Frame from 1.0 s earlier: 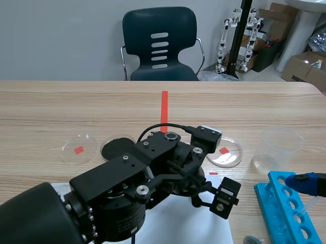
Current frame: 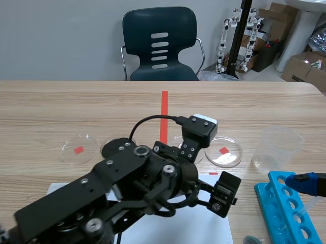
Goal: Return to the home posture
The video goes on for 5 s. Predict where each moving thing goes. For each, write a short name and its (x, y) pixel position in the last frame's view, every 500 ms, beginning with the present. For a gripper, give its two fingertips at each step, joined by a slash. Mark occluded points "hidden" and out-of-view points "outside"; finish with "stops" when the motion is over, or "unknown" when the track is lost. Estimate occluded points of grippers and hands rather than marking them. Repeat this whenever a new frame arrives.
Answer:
left gripper: (164, 164)/(156, 193) (121, 148)/(133, 180) (78, 132)/(110, 168) (39, 144)/(75, 184) (16, 153)/(53, 196) (16, 152)/(53, 194) stops

